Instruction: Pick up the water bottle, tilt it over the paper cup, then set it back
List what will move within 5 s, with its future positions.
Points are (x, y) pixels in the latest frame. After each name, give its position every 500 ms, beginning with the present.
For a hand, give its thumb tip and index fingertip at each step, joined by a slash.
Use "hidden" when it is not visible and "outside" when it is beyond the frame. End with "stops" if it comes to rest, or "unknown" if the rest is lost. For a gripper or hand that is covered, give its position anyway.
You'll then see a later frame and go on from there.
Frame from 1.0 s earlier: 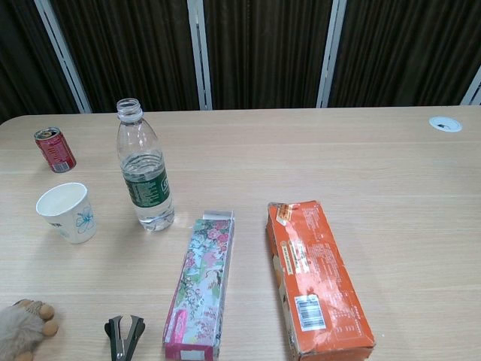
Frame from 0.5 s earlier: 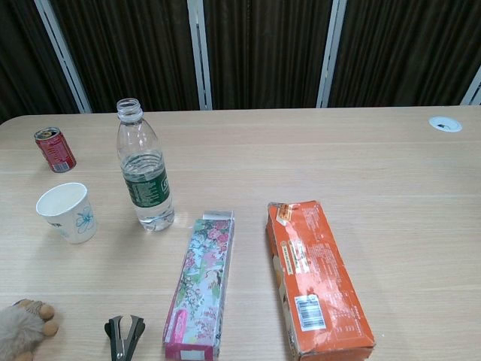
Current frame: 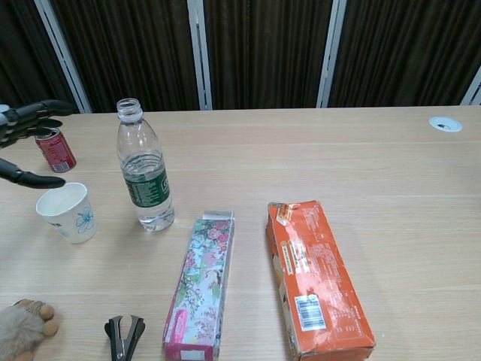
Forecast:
clear water bottle with green label: (144, 170) (144, 170) (144, 170) (147, 169) (158, 168) (162, 158) (129, 116) (36, 108) (0, 138) (0, 148) (0, 153)
black five-fingered robot hand: (64, 182)/(74, 108) (116, 181)/(125, 119) (153, 194)/(160, 135) (167, 190)/(171, 136) (183, 188)/(189, 150) (187, 167)/(187, 153) (159, 130)/(157, 115) (63, 128)/(63, 111) (6, 169)/(9, 143) (10, 177)/(6, 129) (9, 177)/(20, 136)

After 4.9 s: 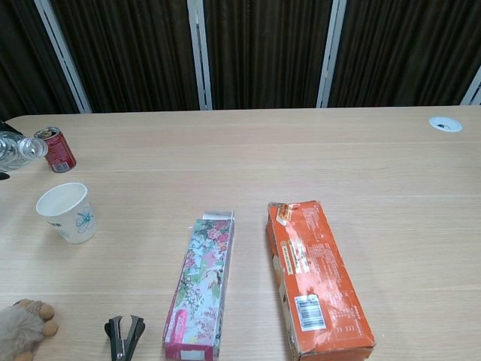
clear water bottle with green label: (0, 152) (0, 155) (0, 156) (0, 153) (2, 126) (72, 80) (130, 129) (154, 162) (156, 176) stops
black five-fingered robot hand: (9, 176)/(20, 135) (8, 179)/(23, 139) (6, 180)/(24, 140) (5, 178)/(21, 137) (23, 153)/(17, 108) (105, 92)/(101, 74) (161, 141)/(156, 124) (186, 174)/(185, 155) (184, 185)/(184, 148) (142, 164)/(144, 106) (48, 151)/(49, 91)

